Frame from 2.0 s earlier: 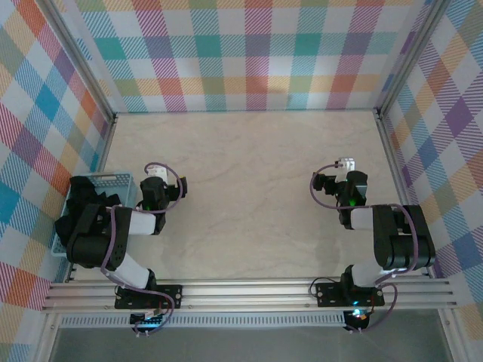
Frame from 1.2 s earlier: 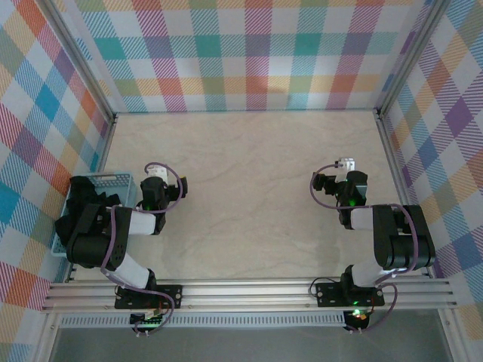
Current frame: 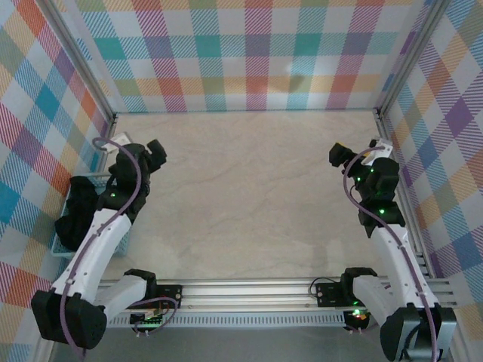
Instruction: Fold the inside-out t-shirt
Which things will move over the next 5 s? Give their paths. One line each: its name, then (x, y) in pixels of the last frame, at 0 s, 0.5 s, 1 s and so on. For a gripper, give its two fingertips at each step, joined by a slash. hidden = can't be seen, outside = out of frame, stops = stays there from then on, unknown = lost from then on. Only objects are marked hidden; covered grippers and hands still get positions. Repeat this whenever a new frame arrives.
black t-shirt: (88, 213) (88, 213) (88, 213) (89, 214) (90, 215) (102, 189) (137, 150) (195, 150) (238, 204) stops
robot's left gripper: (125, 161)/(151, 145) (94, 217)/(113, 193) (92, 240)/(104, 216) (105, 236)/(113, 217) (104, 221)/(105, 219) (76, 168)/(77, 165) (104, 94)/(106, 92) (207, 95)/(210, 94) (188, 174)/(206, 167) (181, 187)/(201, 177) (190, 187)/(203, 181)
robot's right gripper: (338, 144)/(363, 153) (322, 171)/(344, 183) (320, 178)/(341, 189) (319, 179)/(341, 191) (320, 179)/(341, 191) (320, 180)/(341, 191) (320, 179)/(341, 191) (320, 179)/(341, 191) (297, 189)/(320, 195) (258, 220)/(278, 214) (245, 226)/(259, 219)

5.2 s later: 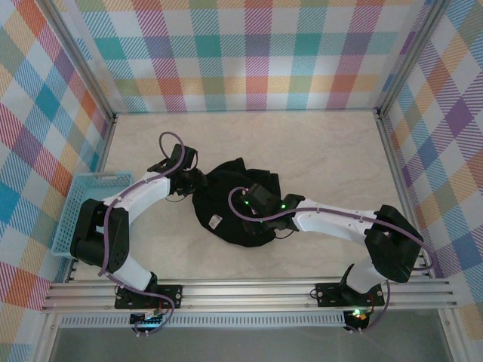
black t-shirt: (237, 202) (234, 185) (231, 167) (235, 181) (239, 181) (238, 174) (235, 185) (238, 191) (243, 190) (243, 195) (246, 190)
robot's left gripper: (194, 186)/(201, 182) (197, 163)/(198, 163) (170, 111)/(170, 111) (189, 136)/(189, 136) (185, 136)/(186, 136) (153, 115)/(154, 115) (171, 92)/(171, 92) (201, 120)/(202, 120) (194, 117)/(210, 110) (190, 157)/(211, 151) (205, 181)/(224, 176)
robot's right gripper: (249, 224)/(258, 219) (266, 205)/(267, 204) (294, 143)/(295, 143) (290, 160)/(291, 160) (294, 157)/(294, 156) (317, 143)/(317, 142) (304, 108)/(305, 108) (291, 122)/(292, 122) (282, 108)/(298, 107) (270, 161)/(289, 161) (277, 177)/(295, 180)

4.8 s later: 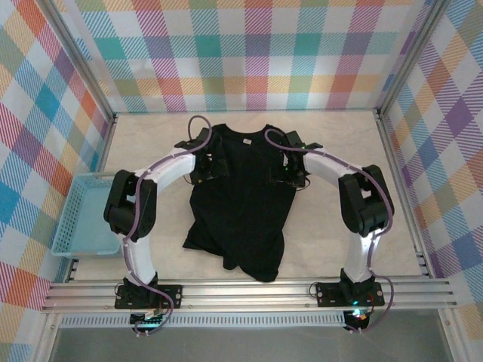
black t-shirt: (243, 195) (251, 184) (252, 181) (253, 176) (254, 172) (255, 169) (255, 169) (255, 168) (255, 164) stops
robot's left gripper: (202, 179)/(222, 174) (214, 169)/(232, 164) (196, 179)/(219, 174) (206, 219)/(224, 218) (217, 226)/(235, 226) (200, 221)/(221, 220) (200, 227)/(222, 226) (203, 226)/(227, 226) (230, 217)/(255, 229) (243, 199)/(264, 206) (255, 188)/(255, 188)
robot's right gripper: (273, 181)/(291, 184) (287, 157)/(303, 162) (282, 171)/(301, 174) (275, 224)/(294, 226) (287, 197)/(304, 201) (276, 228)/(292, 226) (273, 233)/(284, 232) (274, 228)/(275, 228) (273, 207)/(273, 207) (274, 203)/(275, 203) (273, 206)/(286, 204)

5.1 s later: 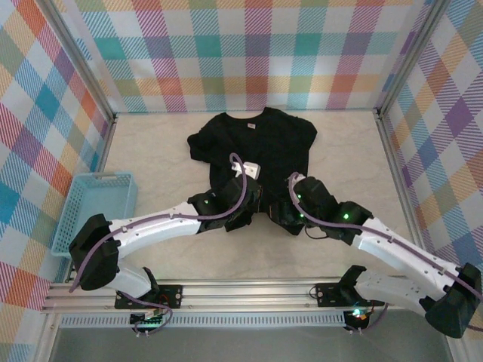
black t-shirt: (255, 162) (256, 161) (256, 161) (257, 159) (259, 156) (262, 158) (266, 168) (268, 172) (270, 174) (273, 179) (277, 182)
robot's left gripper: (255, 186)/(255, 186) (259, 178)/(259, 178) (257, 178)/(257, 178) (256, 178)/(256, 178) (258, 155)/(258, 155) (261, 146)/(261, 146) (203, 150)/(227, 148) (201, 169)/(223, 165) (222, 188)/(222, 188) (239, 204)/(239, 204) (219, 178)/(243, 174)
robot's right gripper: (273, 209)/(287, 207) (258, 241)/(270, 232) (248, 225)/(261, 216) (253, 198)/(268, 192) (253, 171)/(269, 167) (259, 161)/(279, 162) (267, 172)/(287, 175) (268, 172)/(286, 176) (268, 162)/(285, 169) (261, 161)/(272, 167) (258, 154)/(268, 156)

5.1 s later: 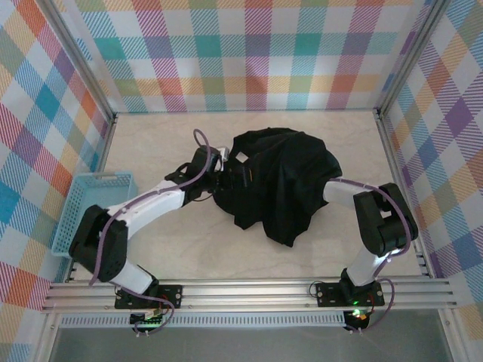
black t-shirt: (278, 182) (277, 182) (276, 183) (275, 183) (275, 184) (270, 184) (262, 185) (254, 185) (253, 184) stops
robot's left gripper: (226, 179)/(248, 177) (250, 180)/(254, 180) (248, 187)/(261, 191) (246, 183)/(256, 186) (250, 176)/(250, 176) (256, 165)/(256, 165) (254, 171)/(254, 171) (220, 171)/(220, 171) (190, 163)/(198, 161) (248, 195)/(273, 208) (262, 188)/(289, 199)
robot's right gripper: (256, 158)/(266, 160) (252, 161)/(262, 163) (253, 158)/(266, 160) (247, 162)/(260, 163) (247, 164)/(263, 164) (235, 165)/(253, 165) (224, 180)/(247, 178) (248, 180)/(252, 180) (270, 183)/(271, 184) (265, 175)/(266, 175) (263, 176)/(263, 177)

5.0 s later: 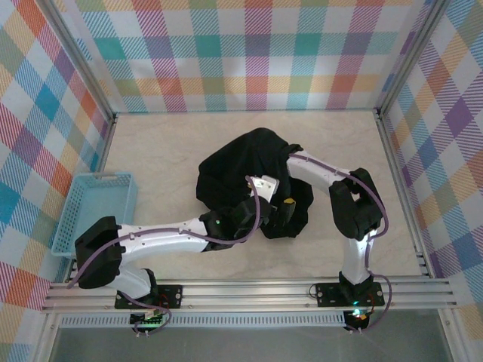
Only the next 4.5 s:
black t-shirt: (254, 181) (251, 188) (249, 194) (250, 199) (252, 202) (243, 199) (243, 201) (251, 209) (252, 211) (255, 177)
robot's left gripper: (262, 188)/(289, 200) (231, 163)/(231, 163) (193, 164)/(194, 164) (198, 179)/(200, 179) (205, 183)/(224, 183) (212, 188)/(223, 188) (207, 189)/(210, 189) (220, 187)/(238, 187) (237, 204)/(242, 205) (243, 144)/(243, 144)
robot's right gripper: (263, 176)/(263, 177) (271, 189)/(272, 190) (266, 198)/(267, 198) (258, 190)/(258, 190) (260, 195)/(275, 199) (261, 193)/(262, 193) (277, 173)/(277, 173) (285, 199)/(286, 199) (289, 196)/(290, 196) (312, 180)/(313, 180)

